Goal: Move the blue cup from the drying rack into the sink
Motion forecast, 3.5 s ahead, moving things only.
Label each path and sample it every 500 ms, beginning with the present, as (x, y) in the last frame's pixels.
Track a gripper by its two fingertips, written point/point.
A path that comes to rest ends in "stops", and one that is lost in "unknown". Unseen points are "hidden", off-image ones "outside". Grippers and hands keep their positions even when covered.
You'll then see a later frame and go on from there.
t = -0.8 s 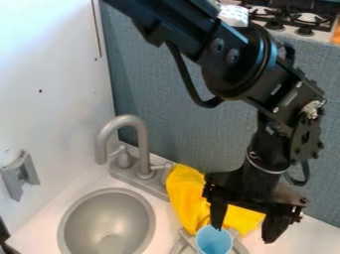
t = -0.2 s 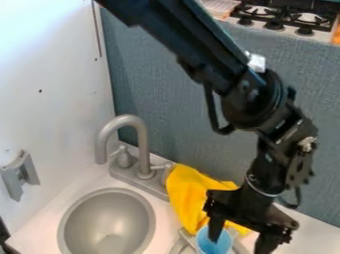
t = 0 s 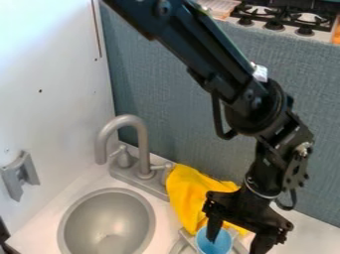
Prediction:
blue cup: (214, 243) (214, 243) (214, 244) (215, 244) (186, 241) (146, 237) (134, 245) (137, 250)
black robot gripper: (210, 241)/(255, 252) (210, 247)/(253, 252) (213, 251)/(247, 252) (221, 252)/(236, 252) (195, 250)/(207, 252) (158, 246)/(169, 250) (146, 251)/(156, 252) (148, 252)/(159, 252)

